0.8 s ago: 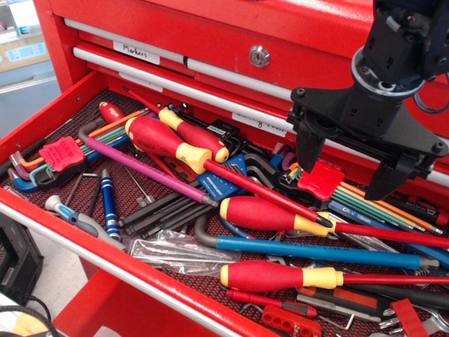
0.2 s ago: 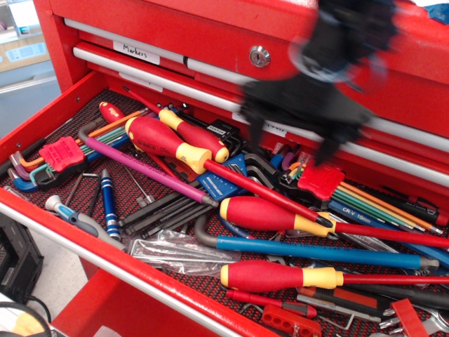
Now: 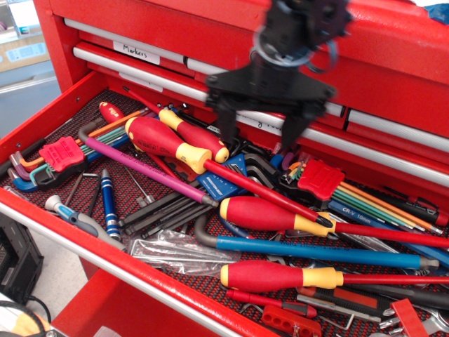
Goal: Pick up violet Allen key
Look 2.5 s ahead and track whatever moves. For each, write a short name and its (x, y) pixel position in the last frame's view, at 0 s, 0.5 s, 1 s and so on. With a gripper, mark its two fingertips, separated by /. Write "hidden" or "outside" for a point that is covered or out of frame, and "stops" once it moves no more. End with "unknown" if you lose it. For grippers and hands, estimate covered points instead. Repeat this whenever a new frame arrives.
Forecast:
violet Allen key: (142, 165) (142, 165) (142, 165) (138, 168) (138, 162) (137, 123)
black robot gripper: (226, 143)/(285, 149) (182, 159)/(230, 145) (146, 185)/(191, 164) (137, 199)/(172, 181) (144, 197)/(168, 180) (147, 161)/(168, 146)

